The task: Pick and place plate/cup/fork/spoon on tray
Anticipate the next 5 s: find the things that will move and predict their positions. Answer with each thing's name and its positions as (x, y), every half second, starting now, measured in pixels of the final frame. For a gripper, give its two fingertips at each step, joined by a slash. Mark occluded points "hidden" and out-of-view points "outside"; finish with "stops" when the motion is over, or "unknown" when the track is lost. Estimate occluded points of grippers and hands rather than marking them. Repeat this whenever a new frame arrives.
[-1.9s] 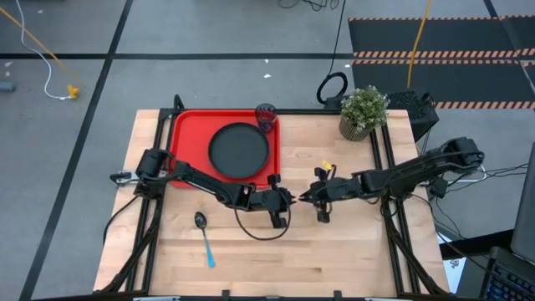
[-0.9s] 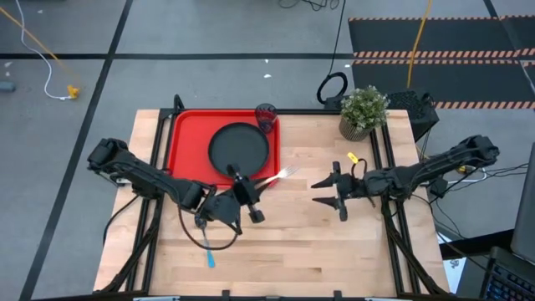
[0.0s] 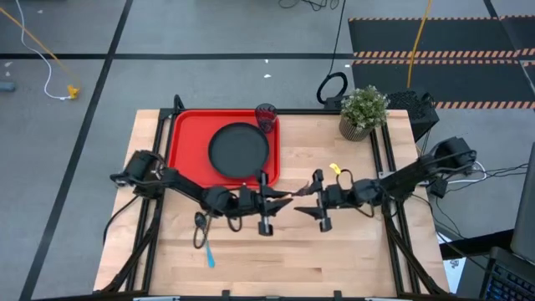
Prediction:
fork with peach handle: (288, 196) (299, 206) (300, 208) (300, 210) (302, 213) (302, 213) (304, 211) (308, 207) (329, 207) (332, 211) (331, 214)
robot's left gripper: (292, 195)/(292, 199) (303, 204)/(303, 207) (304, 208)/(304, 211) (305, 211)/(304, 215) (306, 213)/(305, 216) (306, 215)/(305, 218) (306, 215)/(306, 215) (309, 210)/(309, 210) (308, 202)/(308, 202) (302, 194)/(302, 197) (302, 193)/(302, 196)
robot's right gripper: (294, 206)/(293, 194) (286, 212)/(285, 199) (287, 210)/(286, 203) (288, 211)/(287, 204) (289, 212)/(288, 207) (289, 208)/(289, 208) (291, 207)/(291, 207) (302, 203)/(301, 201) (324, 201)/(325, 195) (339, 211)/(341, 201) (336, 214)/(337, 205)

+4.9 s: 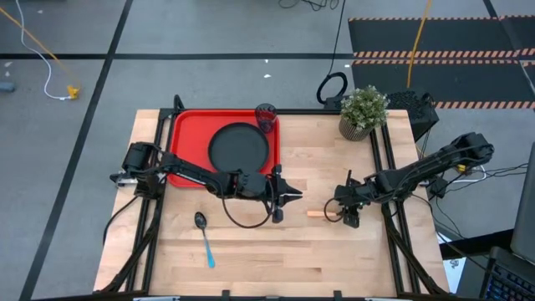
fork with peach handle: (331, 214) (328, 215) (327, 215) (326, 214) (320, 211) (306, 204) (293, 197) (290, 197) (290, 196) (290, 197) (283, 196)
robot's left gripper: (302, 193)/(302, 197) (302, 193)/(302, 196) (303, 193)/(303, 196) (304, 194)/(304, 198) (304, 199)/(303, 211) (298, 214)/(294, 226) (287, 199)/(283, 203) (290, 196)/(285, 199) (290, 190)/(287, 191) (290, 191)/(288, 192) (285, 189)/(284, 191)
robot's right gripper: (338, 214)/(339, 205) (336, 219)/(336, 209) (338, 220)/(337, 212) (337, 215)/(337, 214) (329, 215)/(329, 215) (316, 219)/(316, 218) (297, 205)/(297, 205) (292, 204)/(292, 204) (292, 203)/(292, 203) (291, 201)/(291, 201) (292, 192)/(290, 187)

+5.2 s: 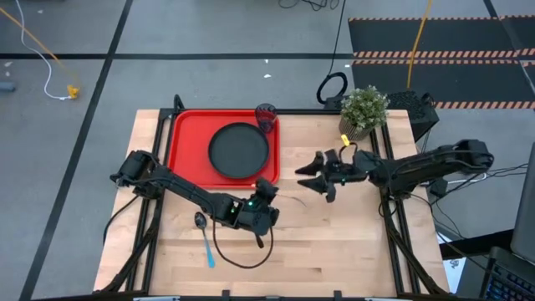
fork with peach handle: (280, 195) (257, 184) (219, 165) (197, 150) (196, 148) (197, 152) stops
robot's left gripper: (278, 188)/(277, 191) (261, 183)/(262, 186) (216, 160)/(219, 162) (192, 151)/(195, 152) (199, 154)/(202, 154) (198, 156)/(201, 155) (200, 155)/(202, 155) (200, 153)/(203, 153) (198, 153)/(204, 153) (190, 147)/(195, 147) (195, 147)/(196, 147)
robot's right gripper: (296, 182)/(294, 174) (300, 176)/(302, 165) (302, 177)/(304, 165) (308, 171)/(310, 158) stops

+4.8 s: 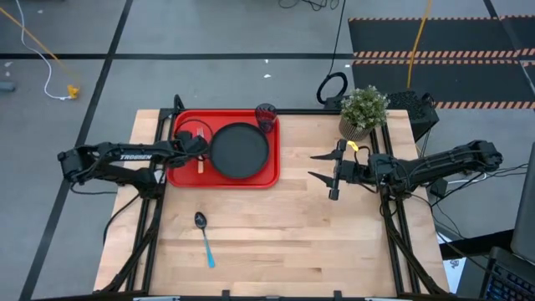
robot's left gripper: (192, 147)/(193, 147) (197, 148)/(198, 148) (199, 148)/(200, 148) (200, 144)/(201, 145) (201, 146)/(202, 146) (204, 144)/(205, 144) (201, 144)/(202, 144) (213, 173)/(215, 173) (216, 222)/(217, 223) (208, 235)/(210, 236) (201, 234)/(212, 234)

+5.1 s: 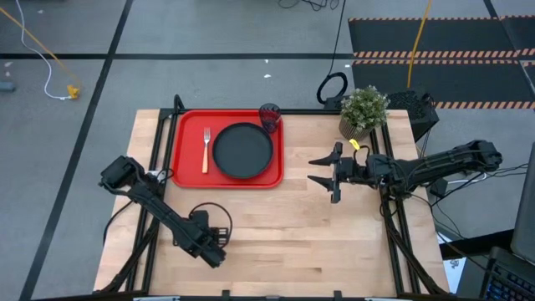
spoon with blue handle: hidden hidden hidden (201, 239) (200, 233) (199, 215) (199, 191) (197, 170) (193, 155) (192, 140) (196, 146)
robot's left gripper: (200, 236)/(211, 236) (199, 233)/(207, 233) (201, 232)/(206, 232) (203, 231)/(203, 231) (200, 226)/(200, 226) (203, 213)/(204, 213) (200, 186)/(201, 186) (199, 163)/(200, 164) (194, 148)/(194, 148) (193, 134)/(193, 134) (197, 140)/(198, 140)

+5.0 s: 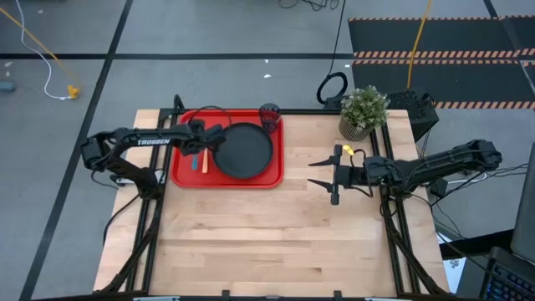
robot's left gripper: (197, 140)/(198, 140) (196, 140)/(197, 140) (194, 141)/(195, 141) (190, 147)/(191, 147) (193, 146)/(194, 146) (192, 146)/(195, 146) (189, 143)/(196, 144) (197, 137)/(203, 139) (215, 142)/(220, 146) (186, 143)/(193, 143) (186, 145)/(193, 145)

